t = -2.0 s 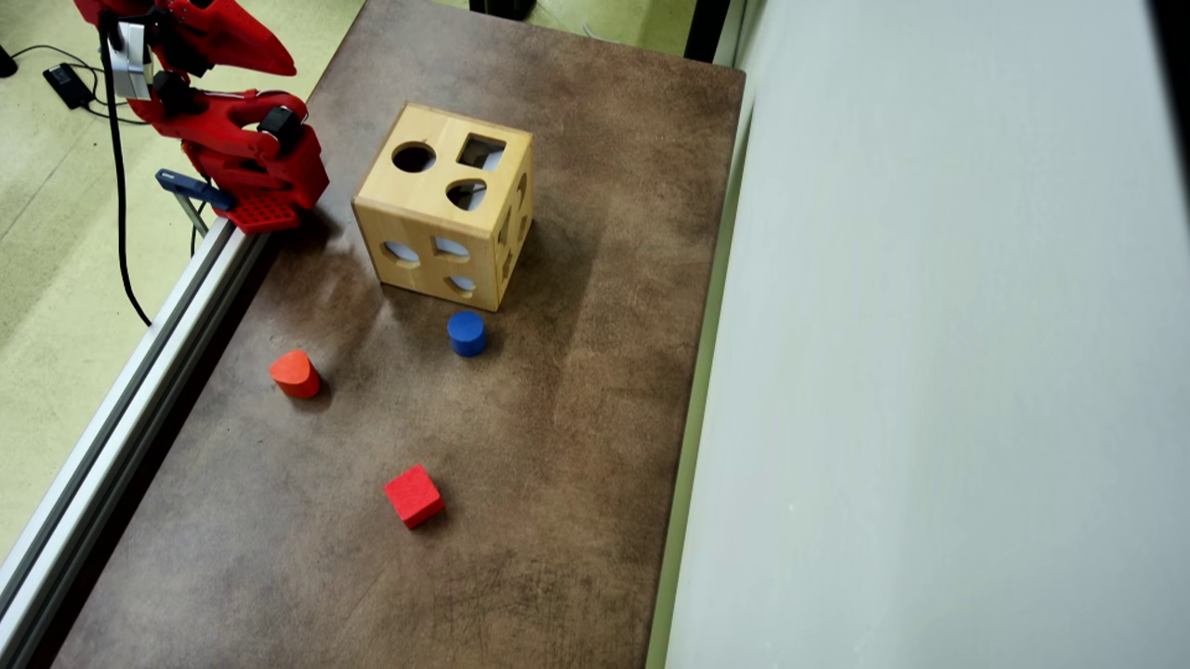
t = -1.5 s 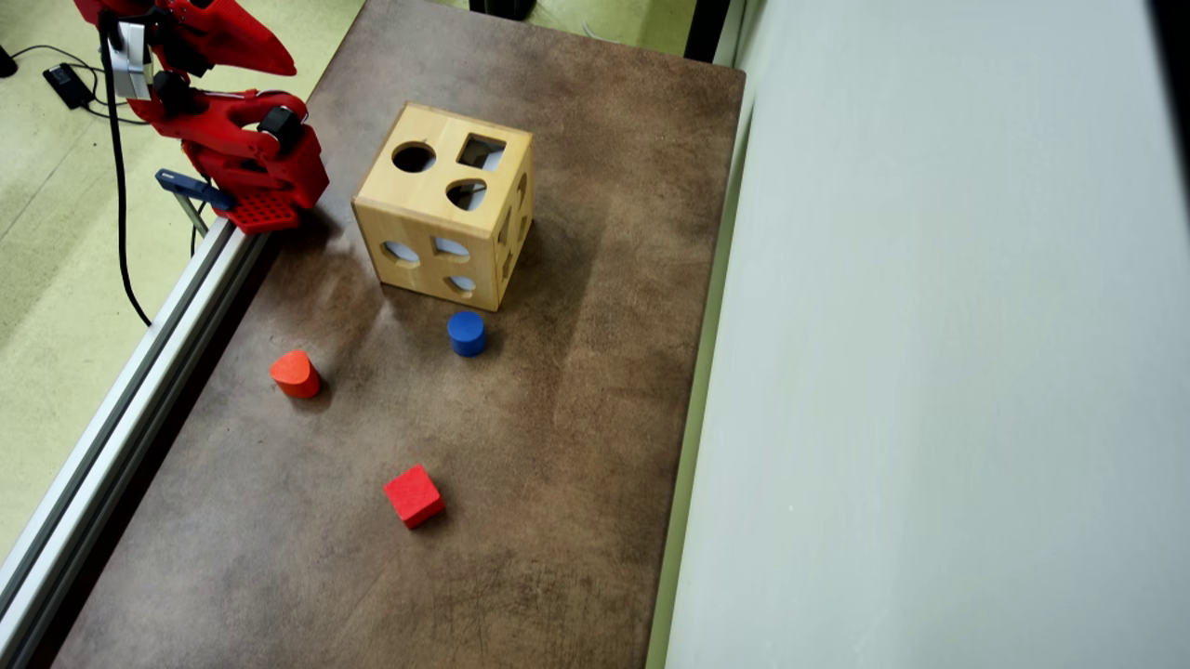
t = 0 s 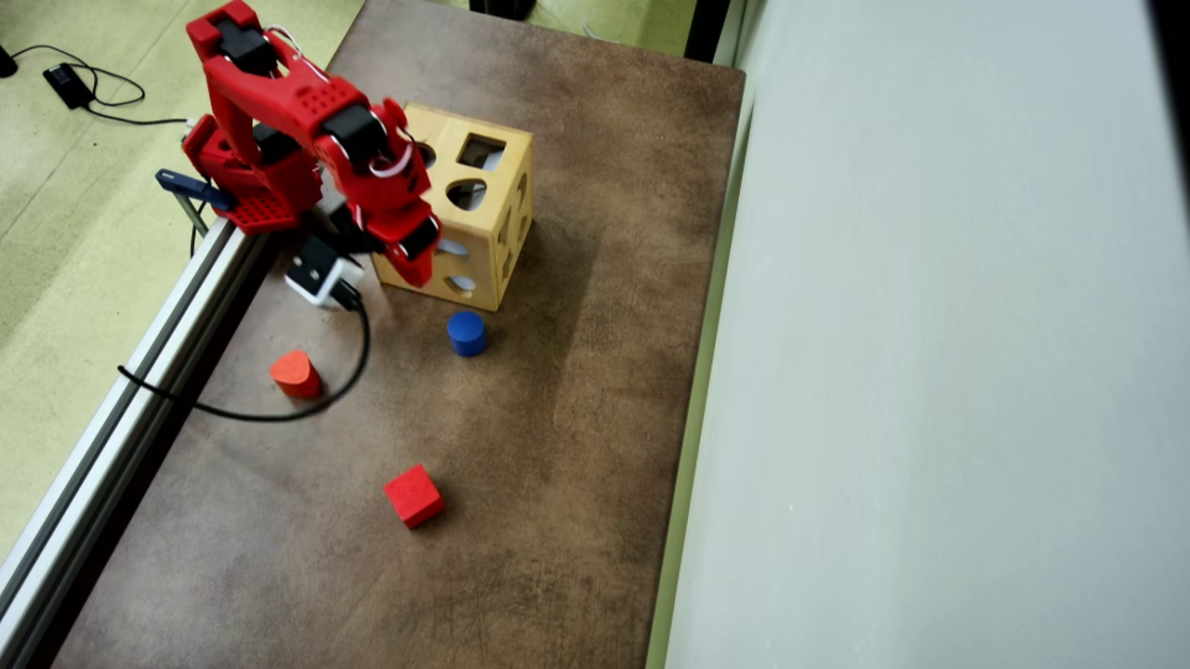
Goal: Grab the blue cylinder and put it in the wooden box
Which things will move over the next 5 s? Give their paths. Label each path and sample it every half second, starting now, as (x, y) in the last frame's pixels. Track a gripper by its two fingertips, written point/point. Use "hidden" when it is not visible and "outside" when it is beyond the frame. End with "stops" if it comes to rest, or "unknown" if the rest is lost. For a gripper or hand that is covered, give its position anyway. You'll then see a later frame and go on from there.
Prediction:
blue cylinder: (467, 334) (467, 334) (467, 334) (467, 334) (467, 334) (467, 334) (467, 334) (467, 334) (464, 334) (465, 324) (452, 279)
gripper: (415, 284)/(415, 285) (447, 304)/(449, 305) (465, 315)/(467, 315) (464, 316)/(466, 317) (447, 302)/(478, 319) (436, 310)/(483, 340) (439, 323)/(485, 354) (437, 324)/(482, 355) (440, 326)/(460, 340) (443, 322)/(464, 335) (448, 280)/(470, 289)

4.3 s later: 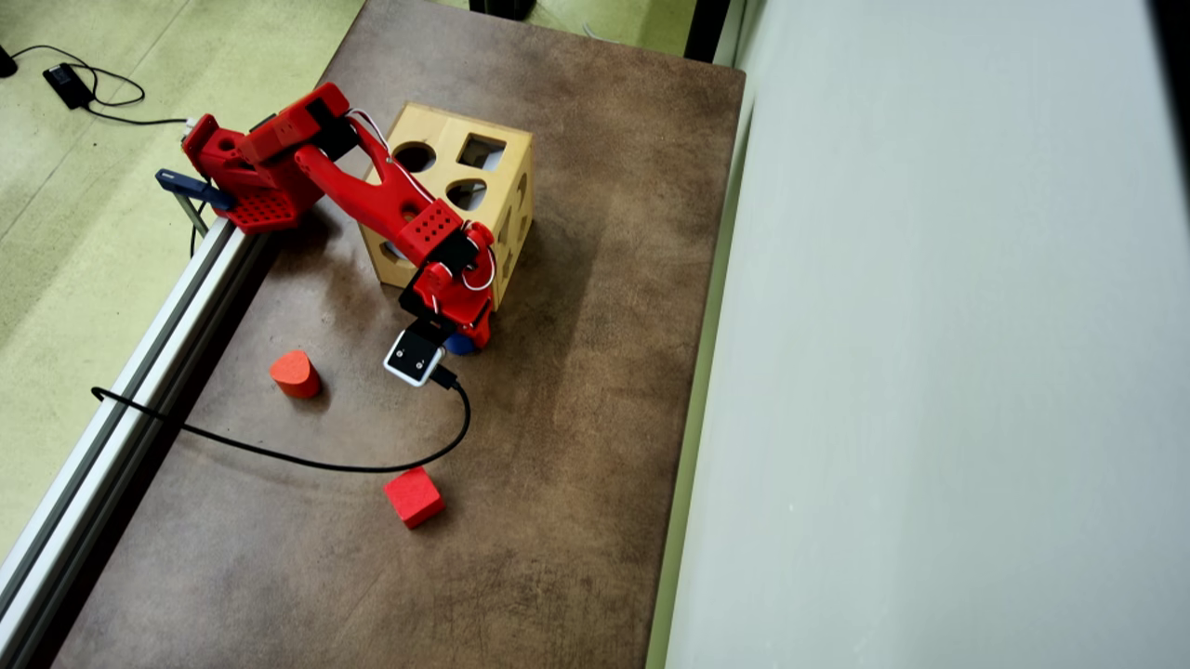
blue cylinder: (461, 334) (470, 308) (424, 236) (424, 175) (404, 158) (414, 149) (418, 147) (418, 147) stops
gripper: (440, 326)/(460, 340) (461, 307)/(482, 317) (415, 236)/(438, 246) (410, 177)/(435, 182) (386, 161)/(412, 165) (397, 148)/(423, 150) (394, 148)/(421, 150) (395, 148)/(422, 149) (394, 148)/(436, 150) (396, 130)/(438, 126) (391, 135)/(433, 133)

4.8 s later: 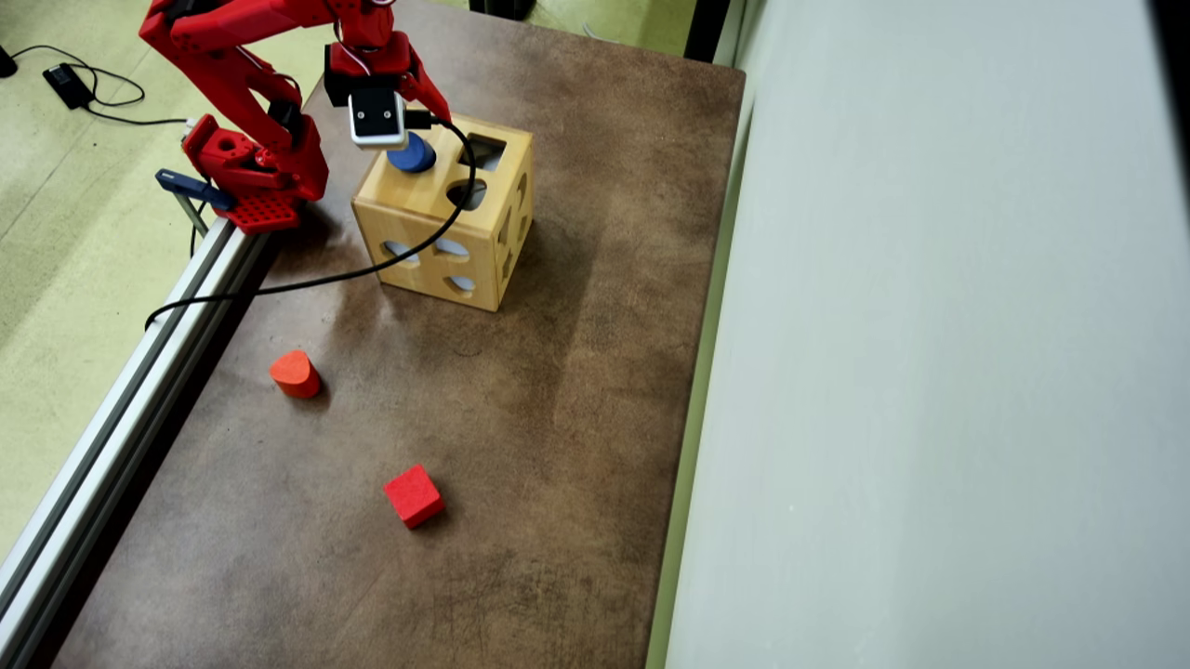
gripper: (391, 134)/(433, 132) (401, 134)/(415, 133) (395, 142)/(396, 142) (401, 120)/(403, 120) (375, 57)/(376, 56) (316, 50)/(316, 49) (296, 71)/(296, 70) stops

